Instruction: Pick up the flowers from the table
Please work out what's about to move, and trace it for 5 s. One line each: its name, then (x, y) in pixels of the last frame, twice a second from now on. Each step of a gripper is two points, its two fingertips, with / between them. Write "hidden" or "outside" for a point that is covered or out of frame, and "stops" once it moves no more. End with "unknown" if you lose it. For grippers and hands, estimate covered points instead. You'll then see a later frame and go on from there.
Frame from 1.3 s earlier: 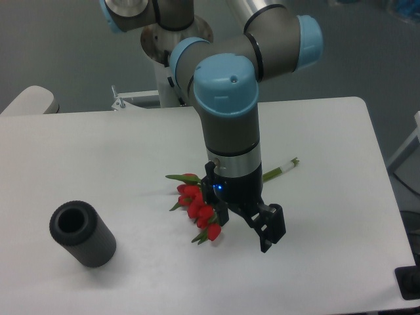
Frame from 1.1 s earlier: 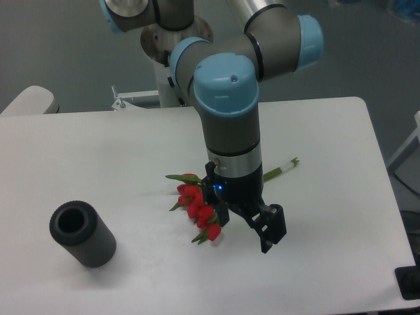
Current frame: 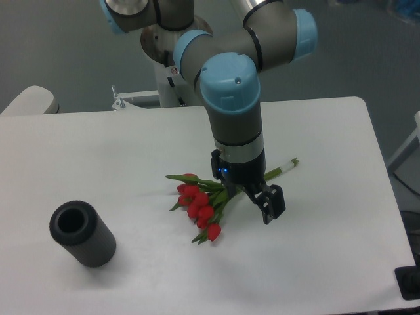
bouquet of red tulips: (219, 196) (219, 196) (219, 196) (219, 196) (219, 196) (219, 196) (219, 196) (217, 197) (212, 206) (196, 218) (198, 210)
gripper: (268, 220)/(235, 195) (263, 205)/(234, 179) (250, 192)/(226, 165) (241, 191)/(218, 166) (239, 197)/(216, 174) (236, 201)/(213, 180) (230, 200)/(216, 186) (230, 199)/(221, 190) (228, 207)/(219, 198) (214, 226)/(202, 216) (214, 229)/(199, 218)

